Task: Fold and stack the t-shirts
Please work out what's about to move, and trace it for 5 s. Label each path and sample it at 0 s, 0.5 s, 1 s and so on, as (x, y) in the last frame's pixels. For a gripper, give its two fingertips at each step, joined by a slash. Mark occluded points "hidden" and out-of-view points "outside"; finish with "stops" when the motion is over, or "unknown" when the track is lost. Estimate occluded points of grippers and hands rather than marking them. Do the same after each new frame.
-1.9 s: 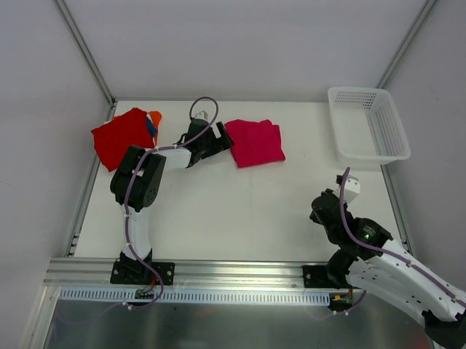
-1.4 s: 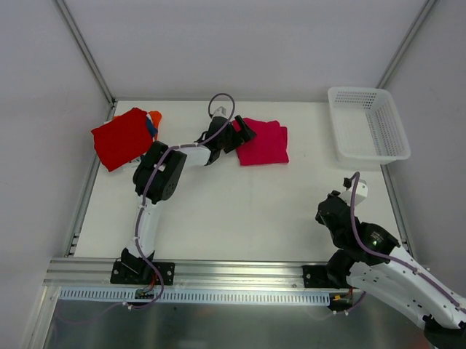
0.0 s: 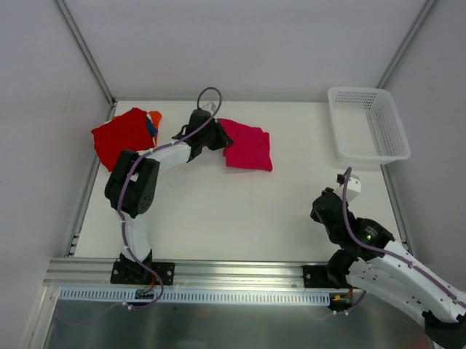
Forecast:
folded magenta t-shirt: (246, 145) (244, 149) (243, 150) (243, 150) (243, 150) (244, 150) (244, 151) (239, 153) (229, 150) (209, 134) (180, 136)
robot's left gripper: (233, 142)/(233, 142) (223, 156)/(241, 152) (216, 168)/(235, 165) (210, 166)/(229, 162) (208, 150)/(226, 143) (219, 144)/(233, 134) (227, 145)/(228, 144) (228, 145)/(228, 145) (222, 144)/(222, 143) (196, 128)/(197, 127) (163, 128)/(164, 128)
robot's right gripper: (315, 202)/(318, 203) (274, 178)/(298, 183) (268, 144)/(284, 153) (261, 148)/(275, 157) (264, 132)/(276, 143) (255, 130)/(266, 141) (258, 142)/(258, 142) (251, 144)/(251, 144) (231, 134)/(231, 134) (204, 109)/(204, 109) (180, 116)/(180, 116)

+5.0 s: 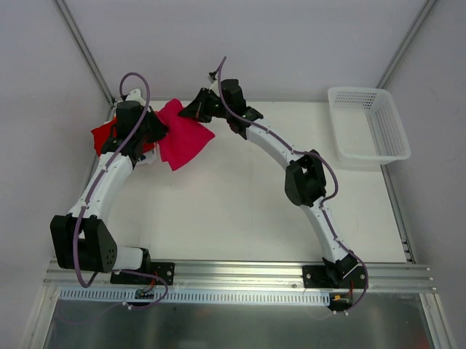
folded magenta t-shirt: (182, 136) (161, 135) (145, 132) (134, 134) (129, 130) (125, 129) stops
robot's left gripper: (165, 128)/(166, 128) (144, 124)/(145, 124) (123, 123)/(124, 123) (115, 121)/(116, 120) (111, 114)/(112, 114) (103, 122)/(104, 121) (89, 127)/(110, 116) (75, 141)/(94, 125) (68, 152)/(86, 131) (99, 152)/(119, 136) (132, 166)/(155, 159)
robot's right gripper: (180, 115)/(180, 115) (171, 119)/(171, 119) (159, 116)/(159, 116) (154, 129)/(154, 129) (149, 123)/(151, 124) (156, 142)/(169, 148) (157, 148)/(168, 152) (155, 153)/(167, 154) (155, 162)/(168, 159) (167, 171)/(188, 157) (261, 200)/(288, 188)

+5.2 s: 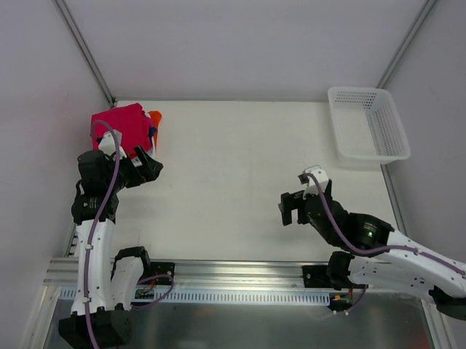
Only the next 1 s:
robot's left gripper: (138, 170)/(161, 164) (124, 171)/(151, 165) (119, 173)/(146, 166)
robot's right gripper: (280, 204)/(307, 195) (300, 211)/(328, 204) (310, 211)/(339, 205)

